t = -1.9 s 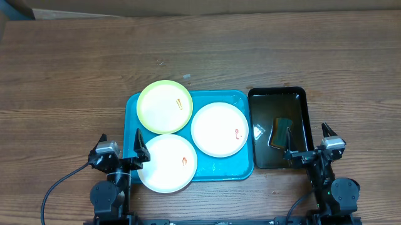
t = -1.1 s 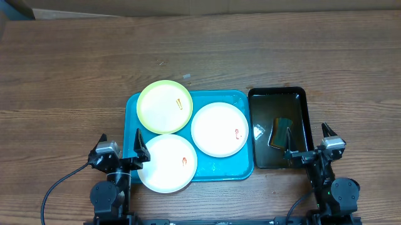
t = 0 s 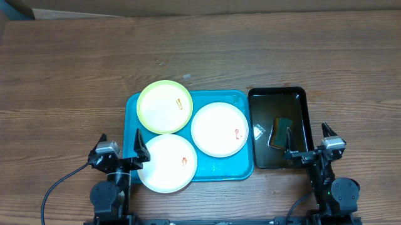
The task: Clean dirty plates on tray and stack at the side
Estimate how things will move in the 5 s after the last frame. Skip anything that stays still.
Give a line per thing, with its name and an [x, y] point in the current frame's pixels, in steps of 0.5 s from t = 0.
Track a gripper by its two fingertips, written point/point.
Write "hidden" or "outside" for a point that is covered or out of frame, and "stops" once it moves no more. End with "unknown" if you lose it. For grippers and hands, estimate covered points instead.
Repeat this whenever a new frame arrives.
robot's left gripper: [106, 135]/[137, 129] [106, 135]/[137, 129] [108, 130]/[141, 129] [117, 108]/[150, 108] [143, 86]/[155, 84] [175, 98]/[184, 98] [188, 109]/[200, 109] [184, 119]/[191, 119] [189, 130]/[197, 130] stops
robot's right gripper: [288, 129]/[322, 124] [288, 129]/[322, 124] [288, 129]/[322, 124] [288, 129]/[322, 124] [288, 129]/[322, 124] [292, 126]/[327, 121] [307, 113]/[345, 111] [283, 85]/[315, 86] [277, 98]/[300, 102] [273, 119]/[293, 125] [277, 127]/[284, 129]

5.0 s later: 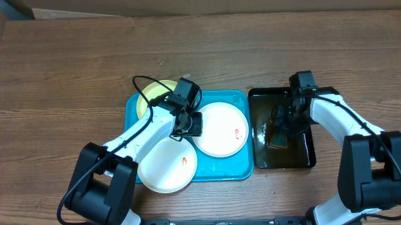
green and yellow sponge: [279, 133] [279, 133] [279, 133] [280, 134] [280, 131] [281, 122] [279, 121] [262, 122] [245, 124] [234, 122] [233, 116]
robot's left gripper: [188, 130]/[199, 129] [188, 128]/[200, 128] [189, 127]/[200, 127] [191, 130]/[197, 129] [193, 130]/[193, 130] [188, 126]/[188, 126] stops
robot's right gripper: [277, 127]/[284, 129] [274, 132]/[290, 137] [277, 132]/[285, 135] [279, 134]/[281, 134] [282, 127]/[282, 127] [282, 122]/[282, 122] [283, 116]/[283, 116] [257, 111]/[257, 111] [236, 121]/[236, 121] [238, 127]/[238, 127] [229, 136]/[229, 136]

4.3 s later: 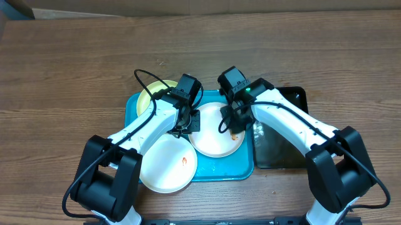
green and yellow sponge: [234, 124] [233, 118] [232, 112] [231, 106] [256, 117] [276, 125] [277, 126] [279, 126] stops
robot's left gripper: [188, 128]/[188, 128] [188, 128]/[188, 128] [188, 128]/[188, 128] [188, 128]/[189, 128] [191, 123]/[191, 123] [189, 122]/[195, 122] [187, 123]/[196, 123] [188, 127]/[197, 126] [190, 129]/[198, 129] [192, 130]/[197, 130] [194, 130]/[194, 130]
robot's right gripper: [235, 120]/[235, 120] [236, 133]/[237, 133] [223, 140]/[223, 140] [232, 107]/[232, 107] [275, 118]/[275, 118] [269, 128]/[287, 131] [277, 134]/[278, 134] [277, 116]/[294, 120] [278, 117]/[295, 121] [282, 110]/[299, 115] [294, 100]/[310, 107]

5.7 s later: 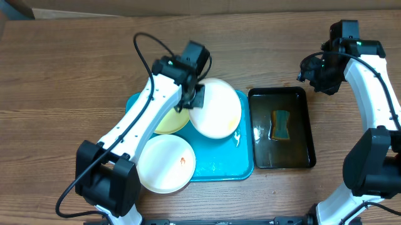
white plate: [215, 108] [245, 76] [279, 82] [275, 72] [252, 67] [202, 58] [96, 72] [80, 92] [81, 96] stops
robot's left gripper: [188, 103]/[188, 103] [215, 69]/[216, 69] [255, 68]/[255, 68] [263, 59]/[263, 59] [258, 67]/[259, 67] [182, 53]/[182, 53] [54, 82]/[54, 82] [57, 113]/[66, 101] [77, 94]/[88, 83] [127, 86]/[143, 78] [131, 94]/[148, 89]
robot's right gripper: [298, 80]/[315, 88] [328, 76]/[349, 92] [334, 75]/[358, 95] stops

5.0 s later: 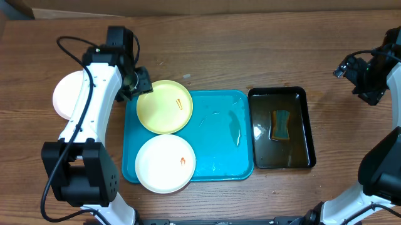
yellow-green plate: [164, 107] [164, 107] [164, 107] [164, 107] [165, 107] [165, 107] [179, 109] [192, 110] [200, 111] stops
robot's left gripper: [131, 94]/[148, 89] [133, 106]/[149, 101] [134, 107]/[148, 102] [137, 109]/[149, 105] [136, 111]/[149, 106] [137, 110]/[147, 106] [161, 111]/[168, 109] [168, 111]/[178, 110] [170, 111]/[178, 110] stops
robot's right gripper: [334, 75]/[358, 95] [334, 75]/[358, 95] [334, 75]/[358, 95] [334, 75]/[358, 95] [334, 75]/[358, 95] [334, 75]/[358, 95] [334, 75]/[358, 95] [334, 75]/[358, 95] [334, 75]/[358, 95] [327, 65]/[343, 81] [279, 102]/[302, 110]

